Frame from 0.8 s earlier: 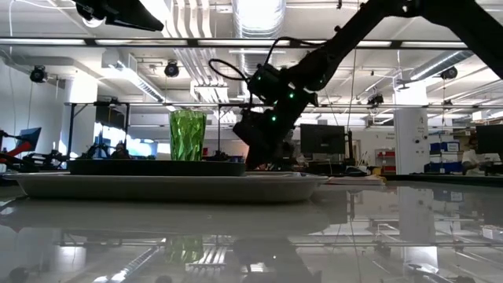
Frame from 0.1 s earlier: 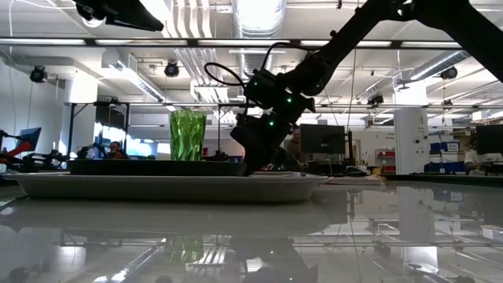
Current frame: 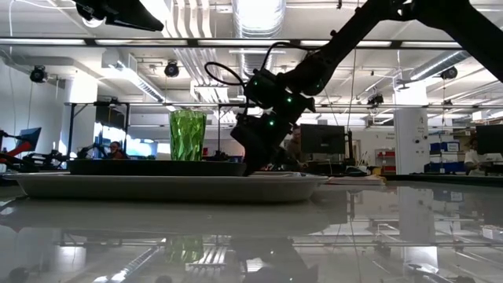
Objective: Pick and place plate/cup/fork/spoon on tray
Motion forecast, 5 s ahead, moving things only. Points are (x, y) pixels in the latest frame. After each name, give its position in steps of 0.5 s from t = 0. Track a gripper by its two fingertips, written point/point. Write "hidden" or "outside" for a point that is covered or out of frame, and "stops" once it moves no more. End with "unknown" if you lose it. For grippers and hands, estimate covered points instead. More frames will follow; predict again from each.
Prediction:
robot's right gripper: (238, 177)/(238, 177) (266, 170)/(266, 170) (267, 173)/(267, 173) (252, 174)/(252, 174) (275, 184)/(275, 184) (250, 163)/(250, 163) (232, 158)/(232, 158) (234, 177)/(234, 177) (234, 180)/(234, 180) (237, 164)/(237, 164) (260, 155)/(261, 155)

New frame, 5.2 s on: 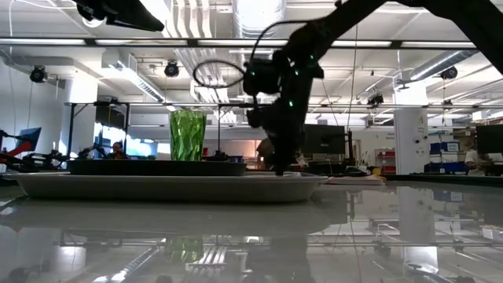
robot's left gripper: (155, 28)/(161, 27) (155, 28)/(161, 27) (155, 28)/(161, 27) (129, 37)/(129, 34) (102, 0)/(102, 0) (94, 19)/(94, 19) (97, 31)/(97, 31) (99, 39)/(99, 39) (100, 48)/(100, 48) (100, 57)/(100, 57) (101, 65)/(101, 65)
robot's right gripper: (274, 176)/(274, 176) (280, 184)/(280, 184) (280, 180)/(280, 180) (286, 107)/(286, 107) (346, 71)/(346, 71) (377, 77)/(377, 77) (390, 48)/(390, 48) (394, 44)/(393, 44) stops

